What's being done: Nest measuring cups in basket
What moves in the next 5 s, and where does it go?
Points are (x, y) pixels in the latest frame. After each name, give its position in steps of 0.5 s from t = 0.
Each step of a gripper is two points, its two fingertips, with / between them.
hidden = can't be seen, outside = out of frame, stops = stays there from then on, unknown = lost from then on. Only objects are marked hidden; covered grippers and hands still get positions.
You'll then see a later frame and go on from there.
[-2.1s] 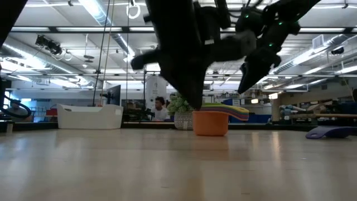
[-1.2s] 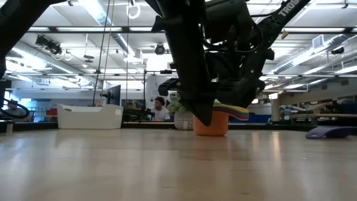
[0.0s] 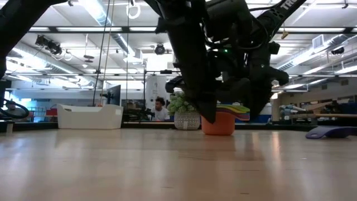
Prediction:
small purple measuring cup: (333, 132) (333, 132) (333, 132) (333, 132) (333, 132) (333, 132) (333, 132) (333, 132) (326, 132) (315, 118) (290, 83)
robot's left gripper: (213, 122)/(213, 122) (206, 117)/(206, 117) (166, 74)/(166, 74) (130, 45)/(130, 45) (126, 44)/(126, 44) (126, 44)/(126, 44) (126, 44)/(126, 44) (123, 46)/(123, 46) stops
robot's right gripper: (251, 120)/(248, 121) (258, 104)/(255, 105) (289, 75)/(288, 75) (316, 27)/(316, 28) (334, 36)/(334, 36) (356, 76)/(353, 78) (345, 102)/(340, 102) (347, 124)/(339, 121) (354, 141)/(344, 137) (327, 125)/(325, 124) (307, 87)/(305, 87)

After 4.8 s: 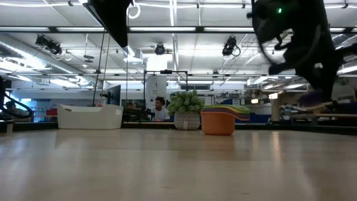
small purple measuring cup: (314, 98) (254, 60) (232, 77) (219, 90) (219, 98) (213, 108) stops
robot's left gripper: (123, 47)/(123, 47) (123, 47)/(123, 47) (123, 41)/(123, 41) (123, 39)/(123, 39) (123, 39)/(123, 39) (123, 39)/(123, 39) (138, 41)/(138, 41) (138, 16)/(138, 16) (144, 51)/(144, 51) (179, 81)/(179, 81) (192, 109)/(192, 109)
robot's right gripper: (328, 100)/(326, 101) (262, 71)/(261, 71) (232, 79)/(230, 78) (226, 96)/(225, 96) (233, 97)/(229, 96) (234, 97)/(229, 97) (248, 76)/(248, 76) (260, 14)/(260, 14) (275, 6)/(275, 6) (259, 69)/(259, 69) (254, 104)/(254, 104)

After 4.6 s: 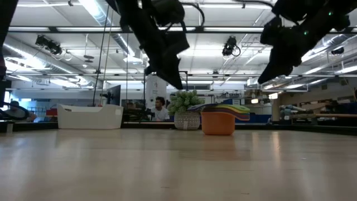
robot's left gripper: (182, 89)/(182, 89) (195, 110)/(195, 110) (201, 110)/(201, 110) (205, 107)/(205, 107) (210, 104)/(210, 104) (195, 108)/(195, 108) (188, 95)/(188, 95) (196, 113)/(196, 113) (208, 105)/(208, 105) (205, 110)/(205, 110) (214, 113)/(214, 113)
robot's right gripper: (259, 80)/(259, 80) (251, 109)/(251, 109) (241, 124)/(241, 124) (231, 121)/(231, 121) (225, 116)/(225, 116) (230, 119)/(230, 119) stops

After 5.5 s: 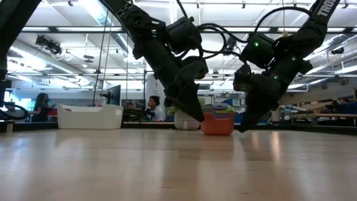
robot's left gripper: (203, 121)/(203, 121) (213, 114)/(213, 114) (211, 116)/(211, 116) (198, 99)/(198, 99) (198, 95)/(198, 95) (199, 105)/(199, 105) stops
robot's right gripper: (240, 129)/(240, 129) (228, 117)/(228, 117) (241, 126)/(241, 126) (242, 106)/(242, 106) (227, 55)/(227, 55) (192, 81)/(192, 81) (195, 96)/(195, 96) (213, 113)/(213, 113) (226, 112)/(226, 112) (236, 109)/(236, 109) (233, 64)/(233, 64)

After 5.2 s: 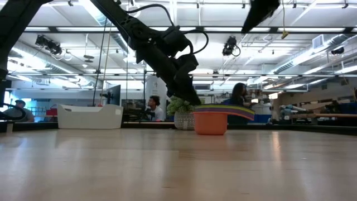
robot's left gripper: (201, 104)/(201, 104) (222, 78)/(222, 78) (228, 63)/(228, 63) (229, 65)/(229, 65) (229, 64)/(229, 64) (224, 70)/(224, 70) (224, 72)/(224, 72) (222, 74)/(223, 73) (223, 73)/(228, 69) (235, 61)/(241, 56) (233, 67)/(238, 60)
robot's right gripper: (242, 35)/(242, 35) (291, 18)/(291, 18) (309, 17)/(309, 17) (308, 4)/(308, 4) (288, 19)/(288, 19) (285, 56)/(285, 56) (282, 60)/(282, 60) stops

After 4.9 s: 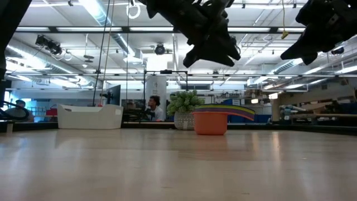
robot's left gripper: (235, 64)/(241, 58) (221, 53)/(226, 49) (226, 76)/(233, 74) (225, 82)/(233, 80) (229, 79)/(237, 78) (226, 80)/(245, 76) (226, 79)/(248, 74) (214, 86)/(234, 83) (218, 97)/(237, 95) (224, 93)/(245, 91) (222, 93)/(243, 91)
robot's right gripper: (281, 58)/(281, 58) (281, 58)/(281, 58) (279, 53)/(278, 53) (276, 47)/(276, 48) (276, 47)/(275, 47) (276, 47)/(275, 47) (276, 47)/(275, 47) (276, 47)/(275, 47) (275, 44)/(274, 45) (273, 42)/(273, 42) (273, 42)/(273, 42)

